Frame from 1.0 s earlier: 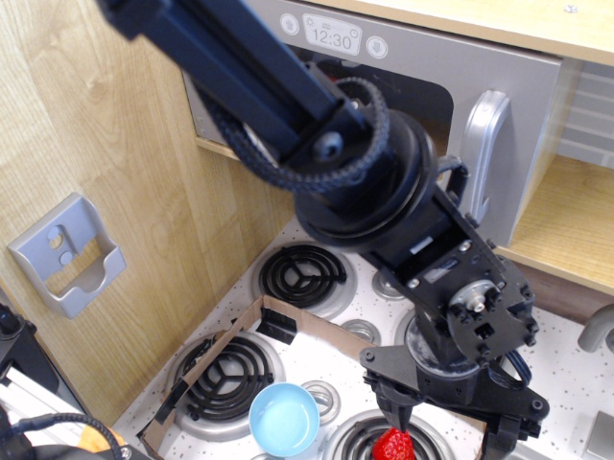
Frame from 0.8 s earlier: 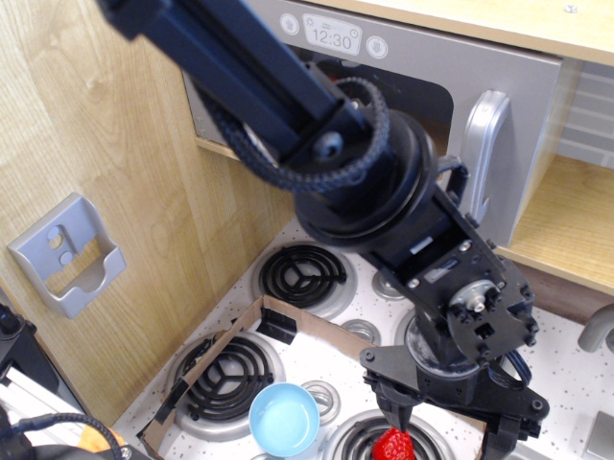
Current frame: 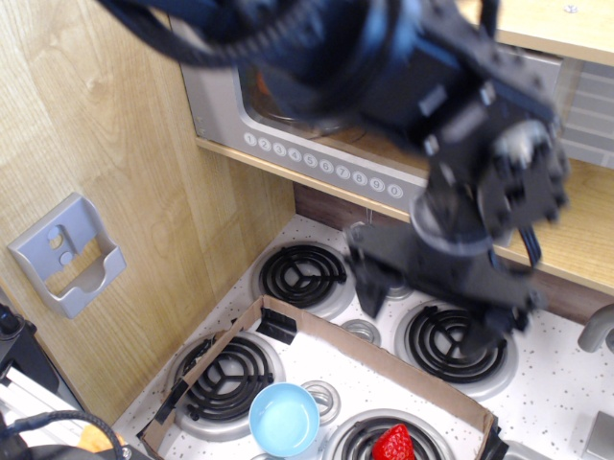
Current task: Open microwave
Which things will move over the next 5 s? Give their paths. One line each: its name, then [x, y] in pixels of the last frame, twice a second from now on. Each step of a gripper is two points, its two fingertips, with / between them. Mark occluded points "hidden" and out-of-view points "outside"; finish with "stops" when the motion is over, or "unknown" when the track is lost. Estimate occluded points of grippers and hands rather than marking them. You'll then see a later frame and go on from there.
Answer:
gray microwave door: [355, 107] [355, 107] [355, 107] [355, 107] [355, 107] [353, 110] [339, 133] stops
black robot gripper: [371, 316]/[471, 356] [367, 237]/[455, 274] [381, 189]/[461, 224] [422, 173]/[499, 207] [436, 169]/[510, 202] [437, 188]/[478, 205] [387, 261]/[421, 275] [387, 318]/[481, 349] [493, 328]/[604, 370] [565, 293]/[612, 333] [555, 211]/[612, 250]

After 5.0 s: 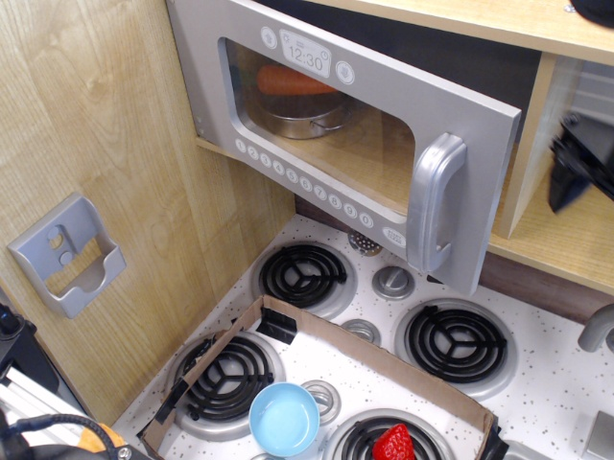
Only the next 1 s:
gray microwave door: [339, 133] [325, 143] [275, 177]
black robot gripper: [555, 211]/[612, 250] [460, 234]/[514, 286] [353, 302]/[412, 352]

